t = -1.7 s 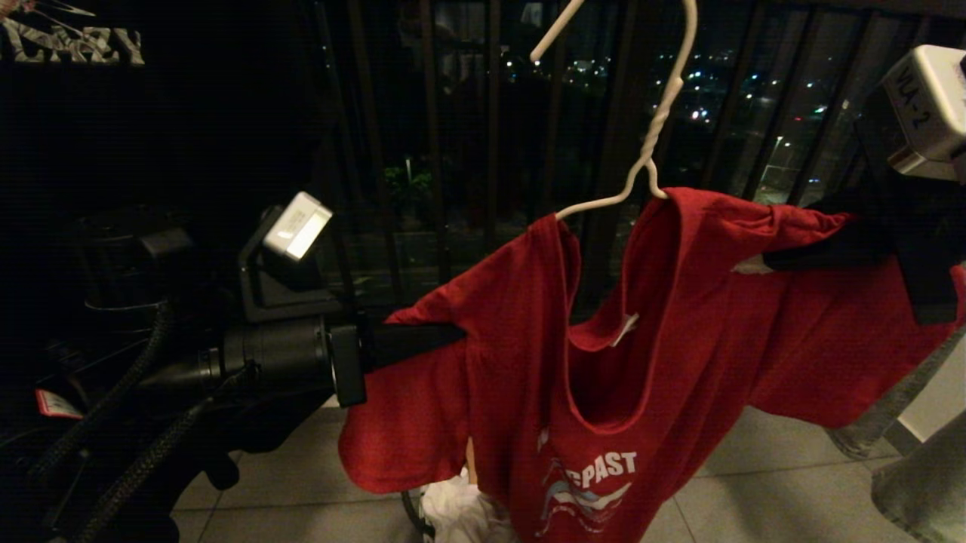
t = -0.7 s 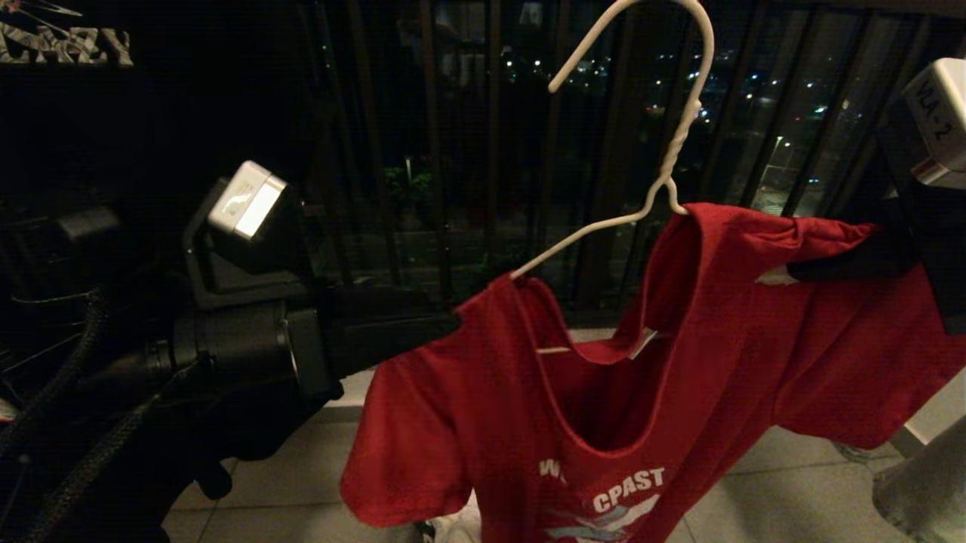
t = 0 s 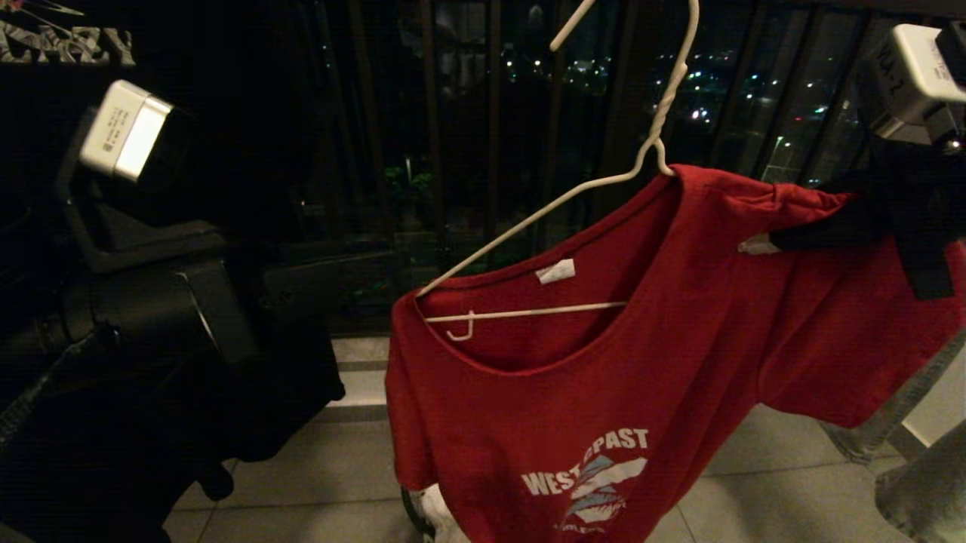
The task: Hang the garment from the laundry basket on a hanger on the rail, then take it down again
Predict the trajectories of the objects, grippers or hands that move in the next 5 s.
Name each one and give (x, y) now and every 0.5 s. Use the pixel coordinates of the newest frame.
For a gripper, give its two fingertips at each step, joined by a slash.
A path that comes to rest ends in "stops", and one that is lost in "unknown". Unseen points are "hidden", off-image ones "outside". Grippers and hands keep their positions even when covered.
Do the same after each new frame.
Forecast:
red printed T-shirt: (652, 354) (648, 317) (644, 279) (652, 257) (684, 267) (709, 271) (710, 265) (725, 289) (734, 322) (742, 351) (748, 372)
white wire hanger: (634, 219) (648, 165) (662, 111) (681, 78) (709, 87) (735, 90) (750, 84) (765, 108) (777, 148) (789, 184) (795, 210)
robot's left gripper: (393, 242)/(409, 256) (343, 160)/(343, 160) (326, 138)/(326, 137) (313, 120)/(314, 119) (290, 122)/(291, 120) (271, 152)/(273, 150) (265, 169)/(268, 168) stops
robot's right gripper: (742, 244)/(741, 238) (730, 203)/(731, 198) (732, 171)/(734, 167) (750, 151)/(754, 149) (781, 164)/(784, 162) (797, 179)/(801, 178) (803, 176)/(807, 175) (822, 202)/(826, 201) (843, 241)/(846, 239) (854, 299)/(858, 297) (858, 329)/(862, 327)

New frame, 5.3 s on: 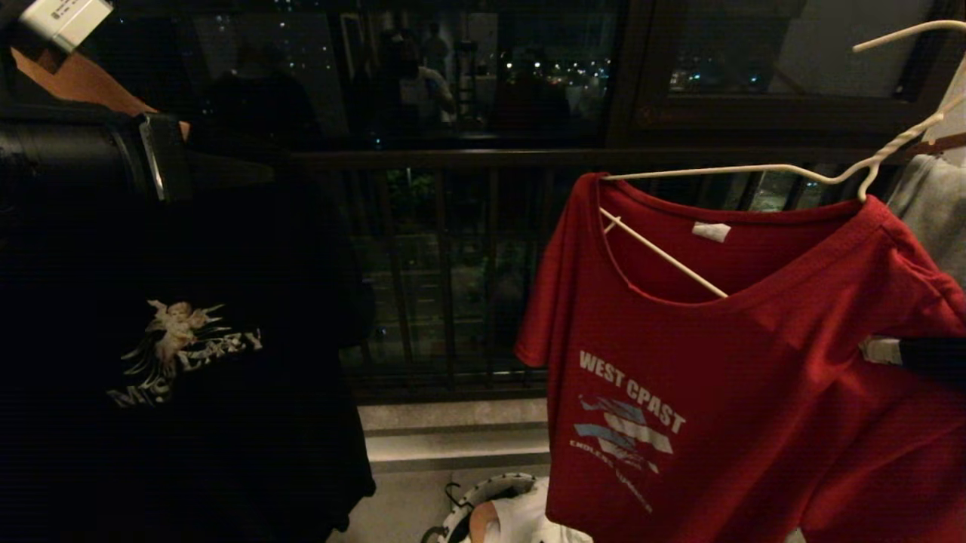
red printed T-shirt: (750, 385) (749, 359) (745, 308) (746, 268) (746, 265) (737, 274) (730, 280) (736, 280) (744, 285) (744, 287) (760, 291)
white wire hanger: (797, 226) (815, 206) (815, 146) (804, 94) (786, 89) (770, 100) (767, 106) (769, 108) (770, 112) (782, 121) (800, 123)
robot's right gripper: (863, 349)/(866, 346) (869, 337)/(872, 334) (868, 265)/(872, 263) (849, 198)/(854, 197) (824, 187)/(829, 186) (804, 194)/(809, 192) (797, 204)/(802, 203) (790, 218)/(805, 214) (777, 220)/(833, 205) (828, 225)/(905, 207) (904, 220)/outside

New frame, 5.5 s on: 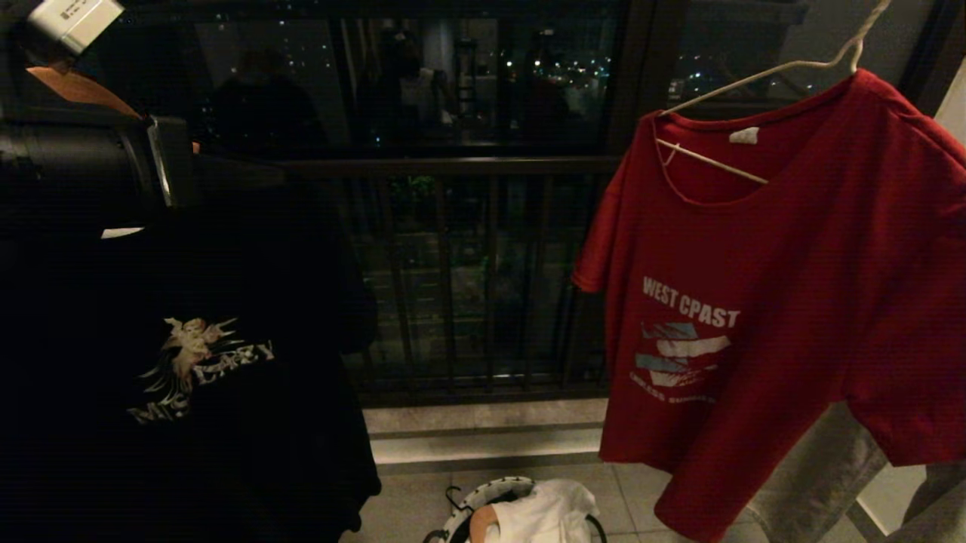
red printed T-shirt: (776, 294) (774, 294) (772, 293) (770, 293) (772, 293) (779, 298) (785, 304) (789, 309) (778, 304) (770, 294) (775, 294)
white wire hanger: (818, 125) (807, 123) (797, 120) (786, 118) (788, 118) (804, 121) (823, 124) (835, 127) (812, 125) (787, 119) (789, 119)
robot's left gripper: (285, 179)/(287, 179) (326, 213)/(329, 213) (425, 236)/(427, 237) (558, 136)/(561, 136) (660, 144)/(664, 144) (636, 205)/(640, 206) (545, 291)/(548, 292) (468, 289)/(471, 289) (468, 293)/(471, 294) (470, 299)/(473, 300) (471, 301)/(473, 302)

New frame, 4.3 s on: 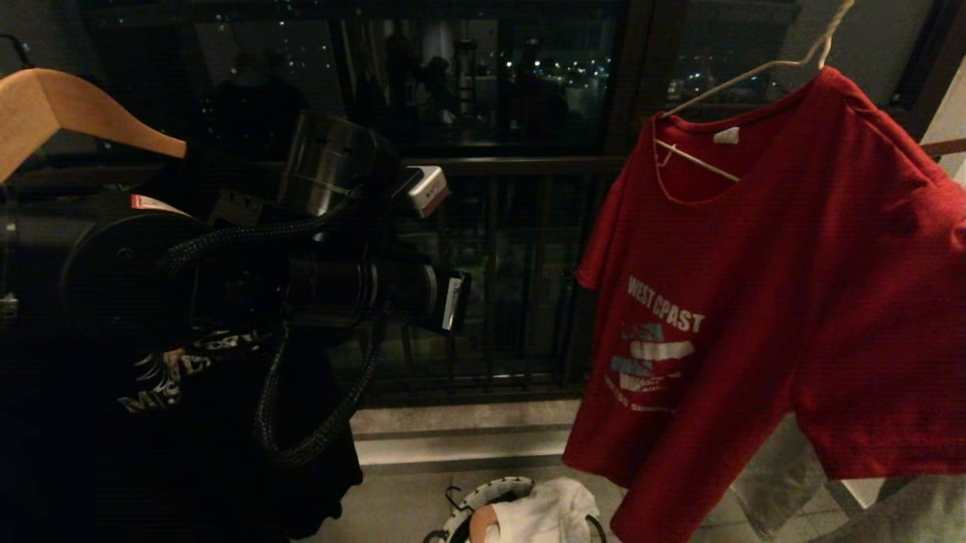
white wire hanger: (792, 121) (781, 118) (801, 121) (816, 124) (815, 124) (804, 123) (802, 122) (818, 123) (826, 122) (810, 123) (794, 123)
robot's right gripper: outside outside outside outside outside (933, 412)/(935, 411) (907, 444)/(908, 443) (889, 472)/(891, 471) (871, 476)/(872, 475) (881, 440)/(883, 439) (880, 430)/(923, 401)

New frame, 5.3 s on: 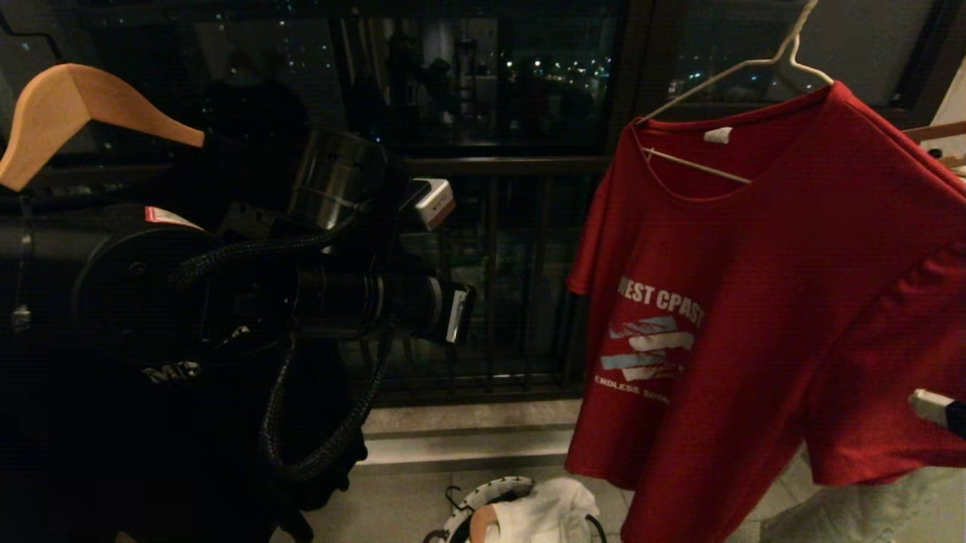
red printed T-shirt: (762, 297) (775, 310) (787, 322) (793, 328) (772, 306) (756, 297) (749, 302) (742, 299) (735, 293) stops
white wire hanger: (783, 124) (811, 132) (838, 140) (856, 145) (822, 135) (787, 125) (779, 124) (774, 124) (758, 124) stops
robot's left gripper: (474, 308)/(476, 308) (473, 307)/(476, 308) (475, 309)/(477, 310) (477, 315)/(479, 315) (482, 319)/(484, 320) (483, 323)/(485, 323) (483, 323)/(485, 324) (493, 297)/(496, 298) (567, 214)/(570, 214) (603, 162)/(614, 161) (575, 151)/(639, 144)
robot's right gripper: (917, 402)/outside outside outside outside outside (840, 93)/(905, 60) (772, 107)/(839, 77) (790, 103)/(794, 102) (772, 107)/(775, 105) stops

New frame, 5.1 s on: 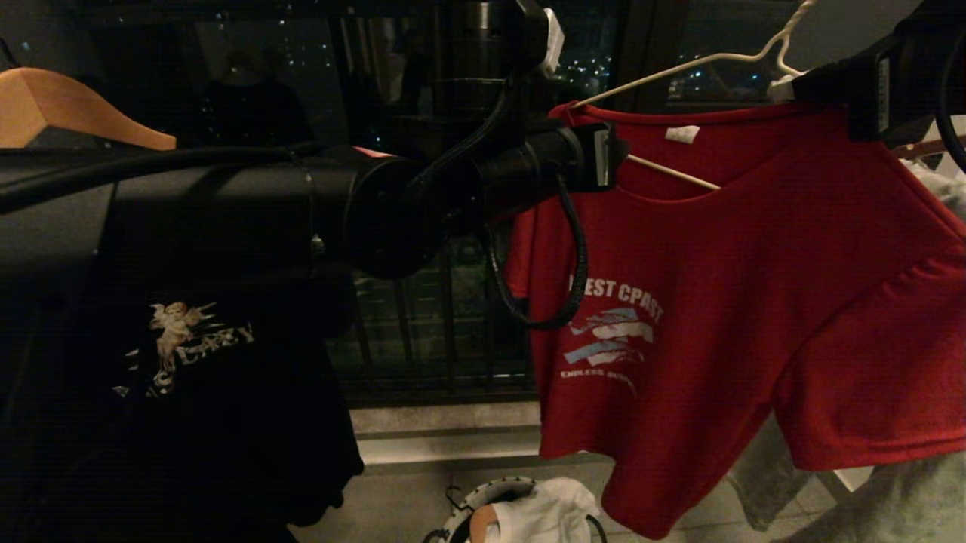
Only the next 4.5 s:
red printed T-shirt: (732, 293) (727, 296) (726, 297) (727, 297) (721, 295) (709, 290) (706, 287) (703, 283) (694, 273) (693, 274)
white wire hanger: (750, 124) (749, 120) (748, 118) (746, 118) (742, 116) (737, 111) (731, 112) (724, 114) stops
robot's left gripper: (571, 150)/(639, 143) (542, 156)/(619, 154) (534, 164)/(612, 168) (528, 155)/(608, 158) (503, 147)/(580, 151) (518, 148)/(562, 150) (535, 148)/(538, 148) (553, 121)/(557, 121) (577, 82)/(582, 82) (575, 90)/(579, 90)
robot's right gripper: (769, 101)/(772, 99) (768, 95)/(771, 93) (768, 90)/(771, 88) (767, 88)/(770, 86) (766, 87)/(769, 85) (765, 87)/(767, 85) (760, 90)/(763, 88) (744, 99)/(748, 97) (737, 94)/(740, 92) (737, 101)/(740, 99)

